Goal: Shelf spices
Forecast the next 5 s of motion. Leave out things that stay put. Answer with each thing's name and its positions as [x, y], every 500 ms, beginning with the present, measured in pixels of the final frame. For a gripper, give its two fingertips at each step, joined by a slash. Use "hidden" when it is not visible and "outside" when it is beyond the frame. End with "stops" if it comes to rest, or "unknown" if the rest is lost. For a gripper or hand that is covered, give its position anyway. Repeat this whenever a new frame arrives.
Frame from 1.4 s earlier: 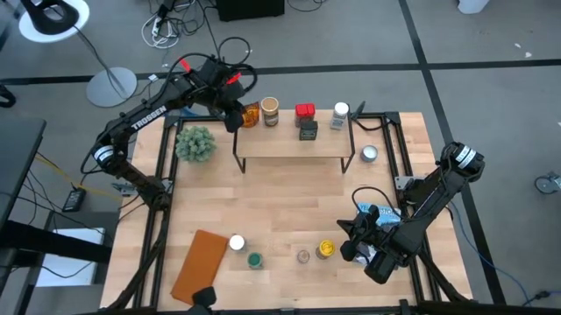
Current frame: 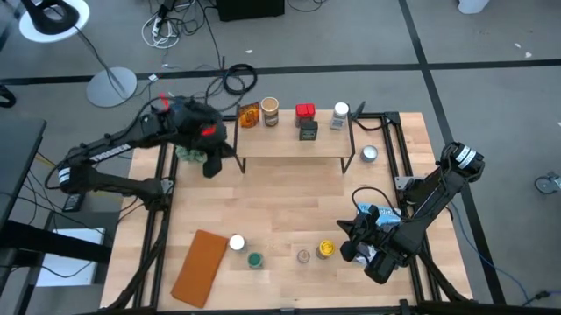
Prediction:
white-lidded spice jar: [238, 244] [238, 244] [238, 244] [238, 244] [248, 245] [253, 246] [253, 246] hidden [285, 244] [299, 243] [299, 243]
robot's left gripper: [235, 150]/[235, 154] [227, 188]/[227, 188] [220, 219]/[220, 219] [227, 241]/[227, 241] [249, 234]/[249, 234] [262, 211]/[262, 211] [238, 225]/[238, 225] [247, 240]/[247, 240] [278, 239]/[278, 239] [291, 228]/[291, 228] [287, 224]/[287, 224]
robot's right gripper: [338, 222]/[338, 222] [337, 223]/[337, 223] [335, 222]/[335, 222] [336, 226]/[336, 226] [334, 230]/[334, 230] [333, 231]/[333, 231] [335, 236]/[335, 236] [333, 245]/[333, 245] [333, 246]/[333, 245] [331, 235]/[331, 235] [315, 231]/[315, 231]

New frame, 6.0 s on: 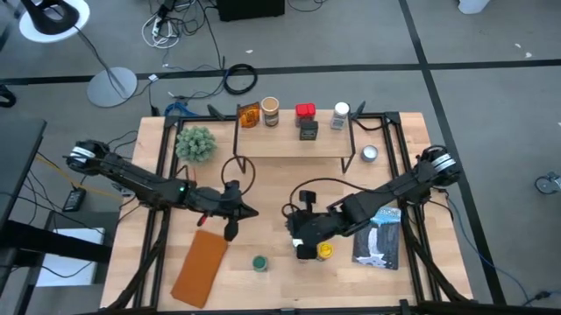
white-lidded spice jar: [299, 243] hidden hidden hidden hidden hidden hidden hidden [302, 199] [328, 151] [339, 136]
robot's right gripper: [287, 226]/[287, 224] [287, 236]/[285, 222] [296, 246]/[293, 226] [297, 246]/[297, 226] [302, 248]/[302, 229] [299, 250]/[297, 231] [300, 248]/[298, 236] [299, 244]/[297, 232] [307, 206]/[308, 194] [334, 151]/[336, 139] [340, 140]/[342, 130]

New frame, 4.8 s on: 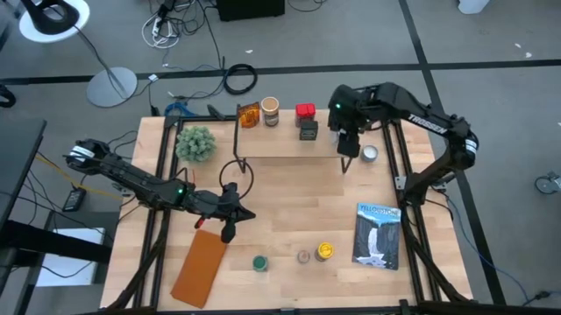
robot's right gripper: [340, 140]/[342, 129] [340, 139]/[341, 128] [339, 139]/[340, 126] [341, 138]/[343, 125] [341, 138]/[342, 125] [341, 138]/[342, 124] [341, 138]/[342, 124] [341, 139]/[342, 123] [341, 141]/[343, 121] [345, 138]/[347, 117] [354, 133]/[362, 114]

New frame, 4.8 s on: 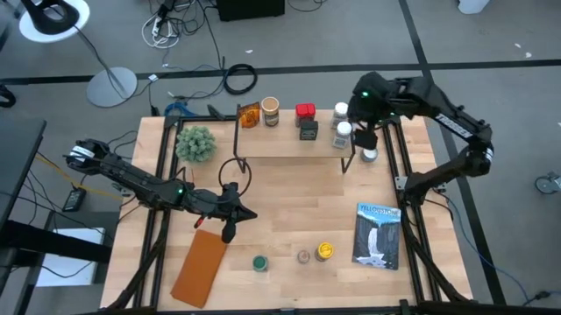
robot's left gripper: [257, 215]/[257, 216] [257, 215]/[257, 216] [257, 215]/[257, 216] [257, 215]/[257, 216] [257, 215]/[257, 215] [257, 215]/[257, 215] [260, 210]/[260, 211] [261, 195]/[264, 211] [258, 209]/[258, 229] [247, 227]/[248, 245] [254, 246]/[260, 261]
robot's right gripper: [352, 135]/[356, 114] [352, 146]/[359, 128] [340, 191]/[342, 169] [354, 225]/[352, 203] [349, 239]/[347, 218] [347, 232]/[349, 212] [344, 227]/[347, 207] stops

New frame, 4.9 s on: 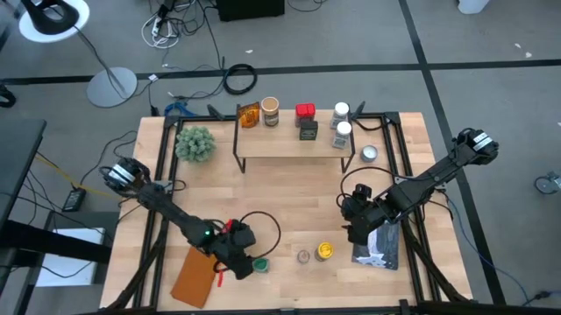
green-lidded spice jar: [261, 265] [275, 272] [275, 271] [285, 269] [288, 269] [288, 268] [288, 268] [288, 268] [288, 268] [287, 263] [285, 256]
robot's left gripper: [252, 243]/[257, 259] [254, 248]/[261, 264] [257, 271]/[260, 289] [278, 270]/[280, 287] [274, 257]/[278, 274] [257, 238]/[261, 256] [244, 233]/[248, 250] [243, 230]/[248, 247] [243, 226]/[249, 242] stops
robot's right gripper: [343, 227]/[345, 207] [342, 228]/[345, 207] [342, 228]/[344, 208] [341, 228]/[344, 208] [339, 222]/[342, 201] [306, 231]/[308, 207] [285, 271]/[282, 247] [290, 275]/[289, 251] [293, 276]/[295, 252] [296, 249]/[299, 227] [300, 264]/[301, 241]

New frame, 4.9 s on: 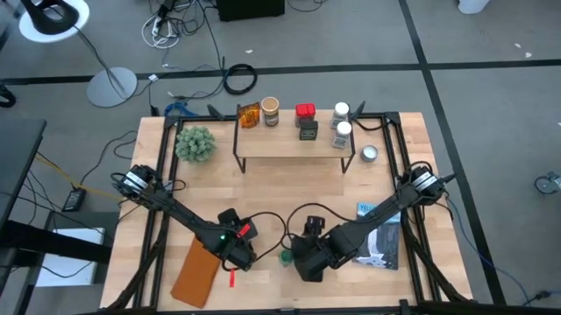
green-lidded spice jar: [286, 258] [282, 249] [276, 231] [276, 231] [275, 229] [273, 224] [273, 222] hidden hidden hidden [273, 220]
robot's left gripper: [245, 225]/[252, 240] [245, 225]/[252, 240] [246, 223]/[253, 238] [261, 231]/[271, 245] [263, 219]/[275, 232] [248, 211]/[261, 223] [265, 226]/[277, 239] [267, 223]/[280, 234] [262, 207]/[274, 219] [265, 201]/[276, 212] [276, 201]/[287, 215]
robot's right gripper: [302, 259]/[304, 237] [292, 249]/[294, 227] [310, 239]/[313, 218] [326, 226]/[334, 207] stops

